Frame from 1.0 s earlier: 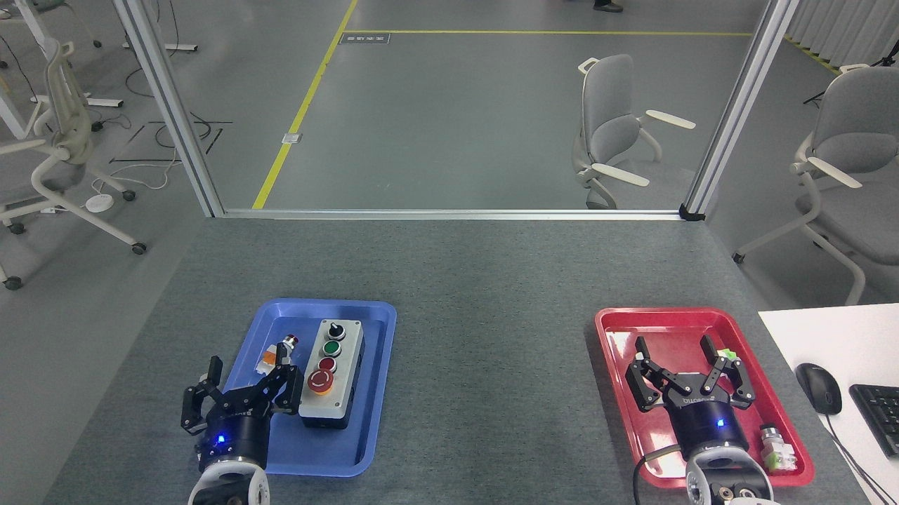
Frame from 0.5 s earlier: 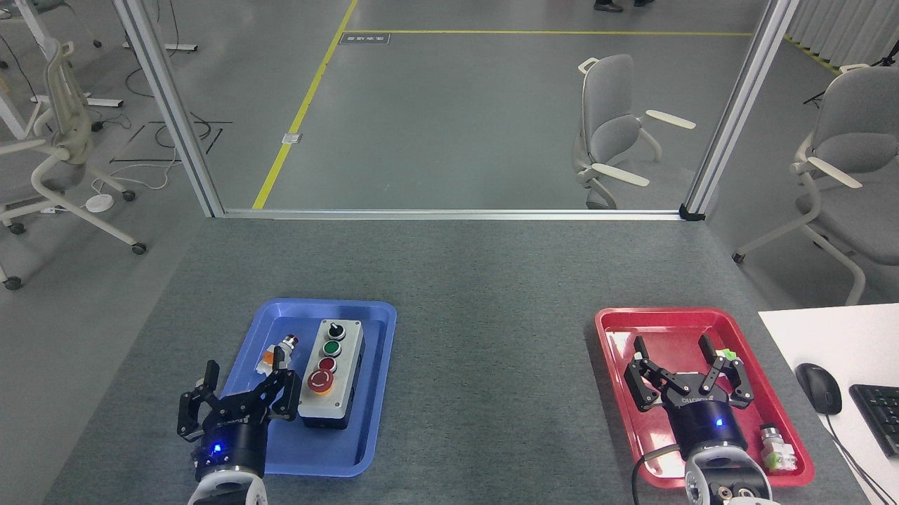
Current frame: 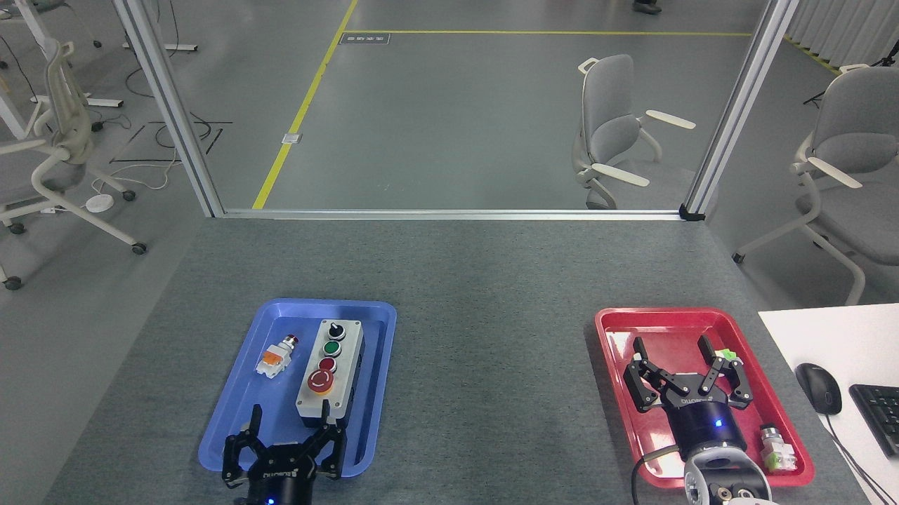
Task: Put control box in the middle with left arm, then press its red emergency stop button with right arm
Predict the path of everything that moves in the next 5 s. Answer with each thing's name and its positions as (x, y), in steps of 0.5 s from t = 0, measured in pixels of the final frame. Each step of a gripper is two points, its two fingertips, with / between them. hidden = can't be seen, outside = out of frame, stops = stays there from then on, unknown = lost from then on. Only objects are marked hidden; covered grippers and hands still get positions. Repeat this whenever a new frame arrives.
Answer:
grey control box with buttons: (330, 373) (330, 373) (332, 370) (332, 369) (327, 362) (363, 332) (485, 348) (524, 384) (522, 397) (515, 398) (508, 398)
robot's left gripper: (252, 404)/(315, 397) (292, 420)/(351, 415) (292, 406)/(348, 399) (294, 384)/(344, 375) (317, 364)/(317, 364) (350, 334)/(350, 334) (481, 357)/(481, 357) (523, 392)/(523, 392) (496, 389)/(527, 409) (484, 388)/(533, 417) (457, 413)/(508, 438)
robot's right gripper: (698, 335)/(638, 338) (698, 336)/(638, 339) (699, 336)/(639, 339) (699, 335)/(639, 339) (699, 335)/(639, 338) (699, 335)/(639, 338) (697, 334)/(637, 338) (697, 336)/(638, 339) (697, 335)/(638, 339) (698, 333)/(638, 337) (622, 310)/(605, 314)

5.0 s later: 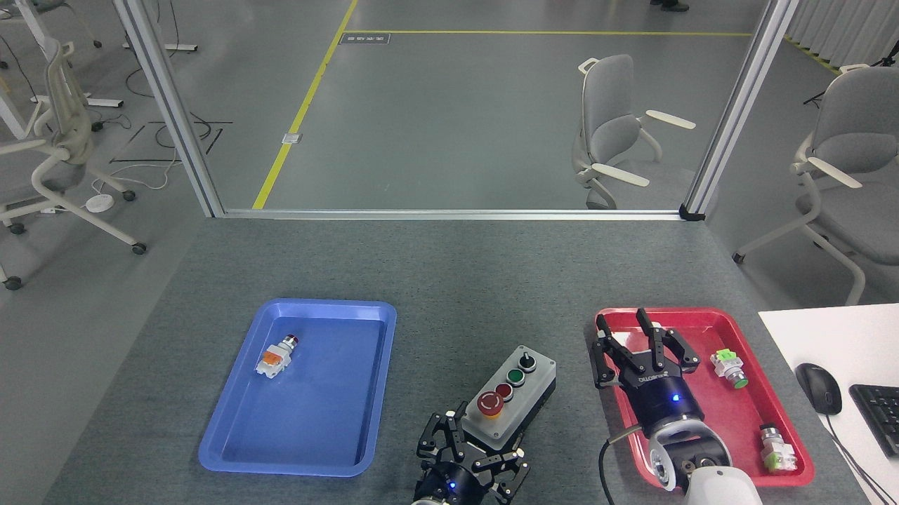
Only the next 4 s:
robot's left gripper: (457, 413)/(508, 438) (346, 422)/(400, 440) (200, 390)/(264, 391) (172, 369)/(236, 362) (168, 368)/(230, 358) (161, 368)/(224, 357) (158, 367)/(220, 355) (158, 367)/(221, 355) (165, 370)/(227, 359)
robot's right gripper: (622, 310)/(605, 314) (543, 325)/(543, 325) (501, 345)/(501, 345) (476, 362)/(476, 362) (467, 383)/(467, 383) (465, 395)/(465, 395) (581, 321)/(539, 327) (683, 313)/(629, 313) (700, 357)/(638, 352)

